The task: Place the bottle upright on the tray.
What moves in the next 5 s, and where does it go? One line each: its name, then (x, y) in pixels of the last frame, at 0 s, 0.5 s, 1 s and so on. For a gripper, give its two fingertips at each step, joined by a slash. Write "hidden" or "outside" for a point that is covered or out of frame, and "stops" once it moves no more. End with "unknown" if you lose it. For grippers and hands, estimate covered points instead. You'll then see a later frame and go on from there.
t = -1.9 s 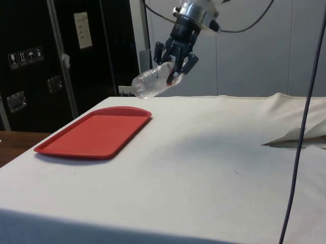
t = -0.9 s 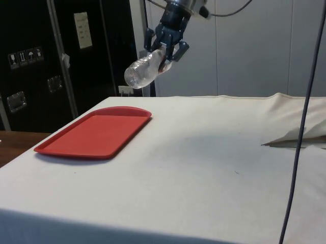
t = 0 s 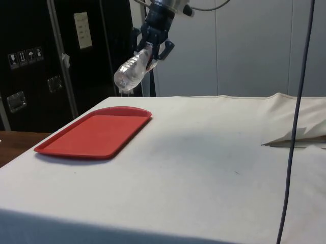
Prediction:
clear plastic bottle: (138, 69) (129, 71) (121, 72) (115, 73) (111, 74) (108, 74) (107, 73) (107, 73) (110, 75) (114, 75) (118, 75)
black two-finger gripper: (148, 69)/(139, 65) (140, 70)/(131, 66) (133, 71)/(123, 67) (126, 71)/(116, 67) (121, 71)/(111, 67) (118, 71)/(108, 67) (116, 70)/(106, 67) (116, 69)/(106, 67) (119, 71)/(108, 69) (122, 71)/(110, 69) (126, 70)/(113, 70)

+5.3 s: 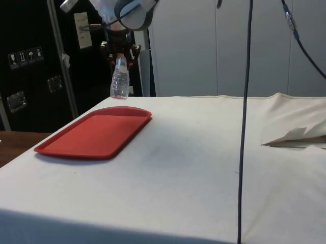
clear plastic bottle: (120, 75) (121, 73) (121, 70) (119, 68) (116, 66) (110, 64) (105, 64) (104, 64) (104, 67) (104, 74) (107, 85)
black two-finger gripper: (128, 70)/(114, 70) (128, 68)/(114, 69) (127, 66)/(113, 67) (126, 62)/(112, 64) (122, 60)/(108, 63) (117, 59)/(103, 62) (112, 58)/(98, 62) (111, 58)/(97, 62) (111, 61)/(97, 65) (112, 68)/(97, 72) (114, 80)/(100, 82)

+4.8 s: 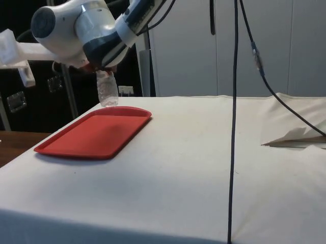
clear plastic bottle: (106, 80) (108, 91) (108, 94) (107, 97) (107, 100) (106, 99) stops
black two-finger gripper: (113, 75)/(99, 78) (115, 87)/(101, 89) (114, 90)/(100, 92) (114, 93)/(100, 95) (113, 96)/(99, 98) (112, 96)/(99, 97) (111, 95)/(98, 96) (111, 94)/(97, 96) (112, 95)/(96, 97) (113, 96)/(93, 98) (114, 96)/(90, 98)

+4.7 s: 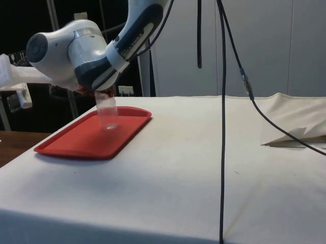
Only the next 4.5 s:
black two-finger gripper: (114, 96)/(91, 98) (114, 96)/(89, 98) (114, 96)/(87, 99) (111, 93)/(83, 95) (106, 84)/(78, 86) (104, 73)/(75, 74) (101, 65)/(72, 66) (99, 58)/(70, 59) (96, 47)/(67, 49) (94, 35)/(64, 37)

